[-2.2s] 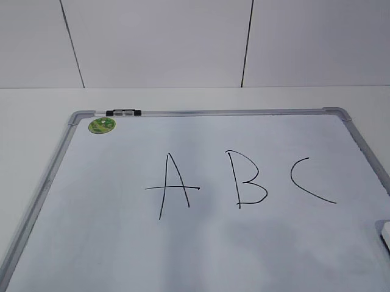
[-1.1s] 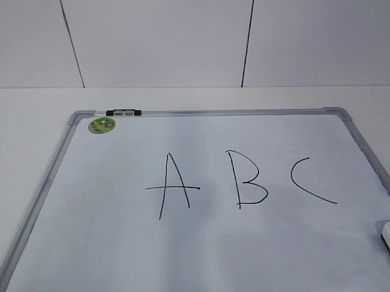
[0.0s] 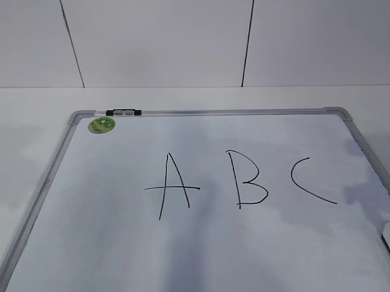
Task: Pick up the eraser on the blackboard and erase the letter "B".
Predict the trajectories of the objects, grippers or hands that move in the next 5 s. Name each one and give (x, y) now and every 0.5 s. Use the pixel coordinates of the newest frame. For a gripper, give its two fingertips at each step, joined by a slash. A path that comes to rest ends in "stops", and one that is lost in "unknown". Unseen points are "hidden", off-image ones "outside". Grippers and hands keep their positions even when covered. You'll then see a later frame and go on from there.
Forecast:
robot's left gripper: outside outside/(5, 161) (43, 167)/(57, 168) (49, 169)/(62, 171) (52, 166)/(64, 167) (53, 173)/(66, 174) (60, 177)/(64, 177) stops

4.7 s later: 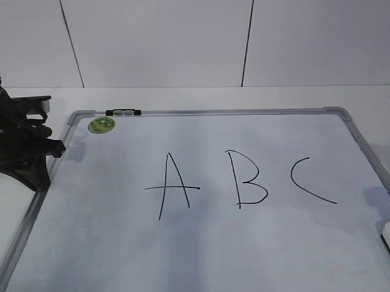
white board eraser: (389, 254) (389, 254) (389, 254) (389, 254) (389, 253) (389, 247) (389, 233) (382, 195) (312, 191) (268, 190) (257, 192)
robot's right gripper: outside outside outside outside outside outside outside (383, 214)/outside (286, 194)/(324, 187) (238, 187)/(272, 182) (234, 197)/(266, 192)

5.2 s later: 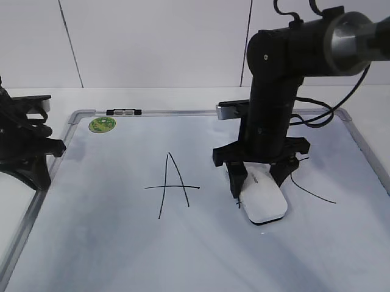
white board eraser: (256, 192) (242, 174) (239, 151) (239, 148) (243, 151) (249, 162) (258, 178) (274, 190) (258, 144) (261, 130) (260, 175)
robot's right gripper: (234, 200)/(265, 194) (220, 183)/(251, 178) (222, 152)/(250, 152) (222, 149)/(250, 149) (224, 149)/(252, 149) (233, 162)/(262, 160) (232, 189)/(262, 183) (247, 199)/(280, 191) (232, 148)/(266, 143) (234, 128)/(269, 123) (233, 168)/(264, 163)

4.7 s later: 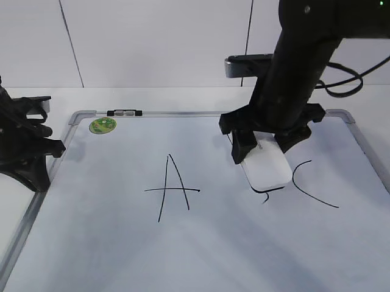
white board eraser: (260, 159) (259, 186) (254, 191) (249, 196) (248, 198) (263, 193) (265, 189) (257, 185) (262, 175) (267, 165) (262, 157)
robot's right gripper: (235, 155)/(268, 150) (233, 182)/(265, 178) (229, 197)/(260, 193) (223, 206)/(252, 199) (231, 205)/(261, 197) (242, 202)/(273, 195) (257, 197)/(288, 192) (226, 193)/(254, 183) (217, 192)/(246, 183) (233, 173)/(262, 171) (250, 158)/(278, 158)

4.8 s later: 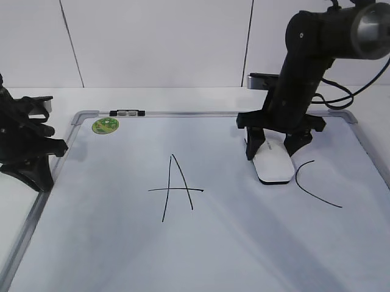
white board eraser: (269, 159) (252, 155) (234, 151) (245, 138) (274, 118) (303, 122) (331, 143) (359, 164) (366, 167) stops
robot's right gripper: (251, 160)/(280, 161) (228, 158)/(256, 155) (201, 153)/(228, 150) (244, 134)/(270, 135) (256, 125)/(283, 126) (294, 121)/(325, 118) (364, 160)/outside (348, 166)/(379, 167) (347, 166)/(377, 166) (352, 168)/(383, 169) (345, 166)/(375, 168)

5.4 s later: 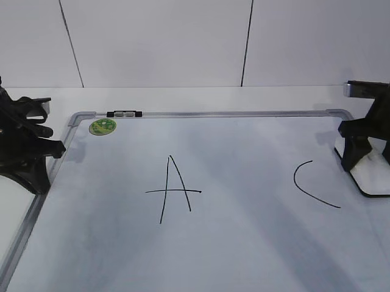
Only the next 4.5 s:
robot's left gripper: (61, 182)/(63, 182) (61, 182)/(63, 182) (61, 182)/(63, 182) (61, 182)/(63, 182) (61, 182)/(63, 182) (61, 182)/(63, 182) (61, 182)/(63, 182) (60, 183)/(63, 183) (53, 187)/(66, 187) (44, 167)/(58, 167)
robot's right gripper: (347, 167)/(377, 169) (350, 167)/(380, 168) (349, 168)/(382, 169) (351, 167)/(385, 168) (350, 148)/(384, 149) (352, 125)/(387, 128) (350, 97)/(385, 104) (368, 98)/outside outside outside

